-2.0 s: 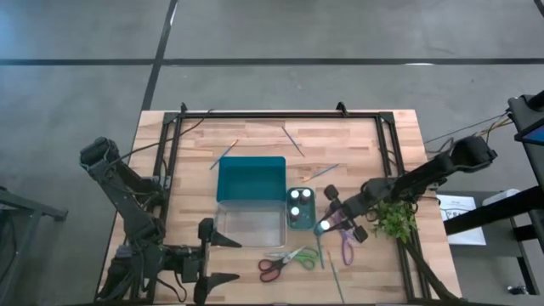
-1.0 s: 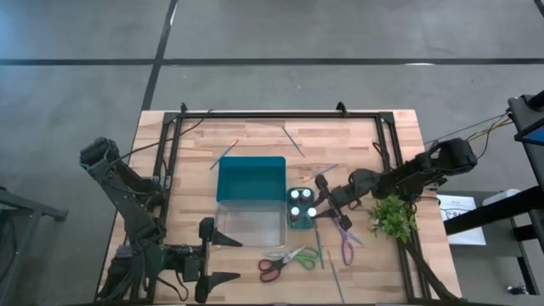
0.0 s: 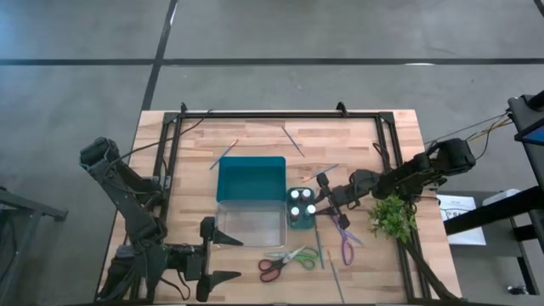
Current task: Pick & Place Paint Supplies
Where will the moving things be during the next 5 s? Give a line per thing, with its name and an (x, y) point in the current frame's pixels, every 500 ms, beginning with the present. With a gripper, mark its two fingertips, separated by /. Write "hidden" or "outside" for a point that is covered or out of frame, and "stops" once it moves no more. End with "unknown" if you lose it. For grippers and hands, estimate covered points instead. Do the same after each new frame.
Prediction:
robot's left gripper: (243, 245)/(241, 274) (243, 245)/(241, 274) (243, 244)/(242, 274) (243, 244)/(242, 273) (243, 244)/(242, 273) (243, 244)/(242, 273) (243, 244)/(242, 273) (243, 244)/(242, 273) (243, 244)/(242, 273) (243, 244)/(242, 273) (239, 221)/(245, 247)
robot's right gripper: (309, 214)/(306, 208) (311, 213)/(309, 207) (305, 215)/(303, 209) (306, 216)/(304, 211) (306, 218)/(303, 212) (305, 217)/(303, 212) (305, 218)/(302, 210) (305, 218)/(302, 208) (314, 212)/(311, 201) (316, 195)/(315, 184) (323, 178)/(323, 166)

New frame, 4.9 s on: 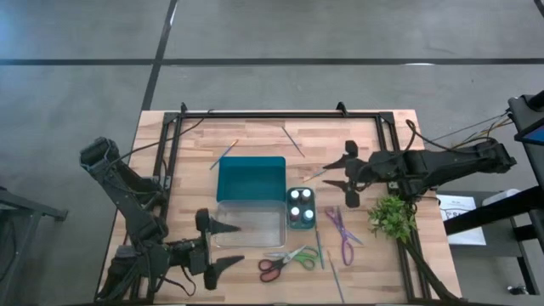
robot's left gripper: (241, 229)/(244, 257) (232, 177)/(247, 197) (226, 143)/(241, 159) (216, 138)/(231, 155) (213, 137)/(229, 153) (213, 137)/(229, 154) (215, 138)/(230, 155) stops
robot's right gripper: (323, 181)/(323, 169) (324, 159)/(328, 148) (315, 155)/(319, 146) (305, 162)/(307, 157) (302, 161)/(304, 158) (304, 157)/(305, 154) (304, 156)/(306, 154) (304, 158)/(306, 155) (300, 158)/(302, 155) (302, 157)/(302, 157) (310, 155)/(310, 154)

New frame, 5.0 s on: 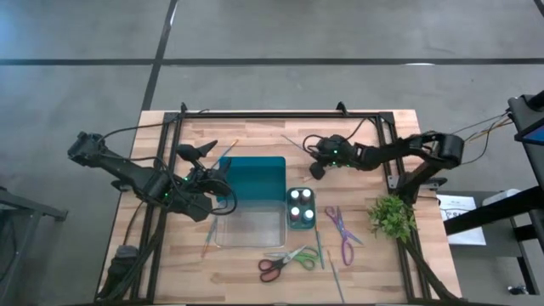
dark blue paintbrush: (297, 144) (287, 147) (269, 162) (255, 171) (252, 168) (254, 173) (253, 176) (254, 173) (254, 167) stops
robot's right gripper: (310, 155)/(310, 154) (304, 156)/(304, 156) (289, 167)/(289, 166) (276, 170)/(276, 170) (272, 169)/(271, 168) (269, 168)/(269, 167) (275, 167)/(275, 160) (310, 167)/(311, 160) (323, 170)/(324, 163) (321, 175)/(322, 167) (321, 177)/(320, 171)

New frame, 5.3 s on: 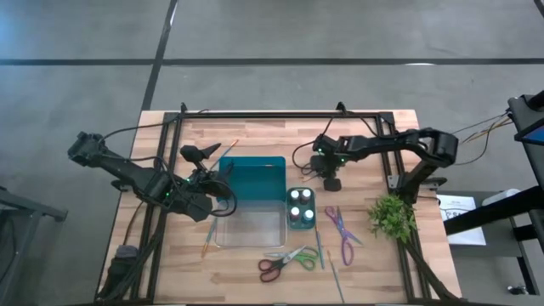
blue paintbrush with orange bristles: (320, 173) (319, 166) (318, 160) (302, 158) (271, 165) (258, 171) (259, 172) (260, 172) (259, 170) stops
robot's right gripper: (318, 176)/(317, 173) (319, 174)/(319, 174) (318, 165)/(318, 165) (301, 157)/(301, 157) (268, 168)/(268, 168) (256, 171)/(256, 171) (256, 167)/(256, 165) (279, 174)/(279, 165) (313, 191)/(315, 183) (321, 221)/(323, 214) (326, 238)/(331, 231)

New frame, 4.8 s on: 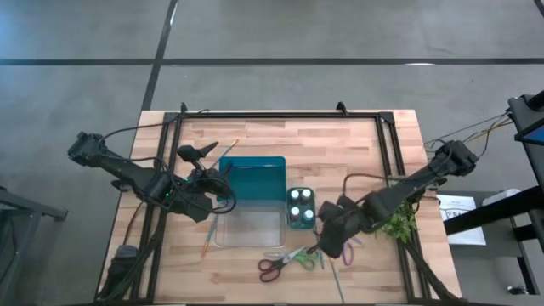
light teal paintbrush: (336, 277) (336, 277) (336, 277) (336, 277) (336, 277) (337, 276) (343, 268) hidden hidden hidden (267, 188)
robot's right gripper: (322, 234)/(325, 226) (327, 246)/(333, 240) (328, 257)/(335, 251) (327, 258)/(334, 252) (327, 253)/(334, 247) (328, 254)/(332, 250) (326, 254)/(326, 253) (310, 251)/(310, 251) (287, 215)/(288, 215) (257, 194)/(257, 194) (254, 183)/(254, 182)

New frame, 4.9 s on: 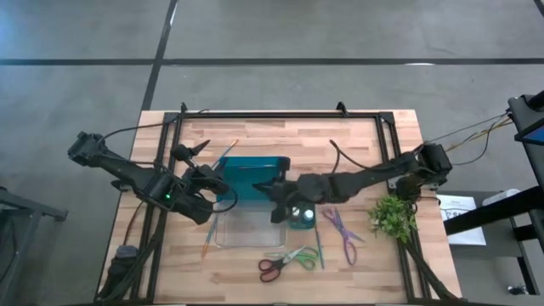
light teal paintbrush: (267, 190) (265, 182) (258, 176) (252, 180) (251, 183) (252, 181) (252, 178) (252, 170) stops
robot's right gripper: (253, 185)/(253, 184) (256, 174)/(256, 174) (258, 170)/(258, 170) (256, 170)/(258, 159) (279, 196)/(283, 183) (302, 233)/(309, 224) (313, 242)/(321, 235) (314, 248)/(323, 242) (316, 245)/(324, 239) stops

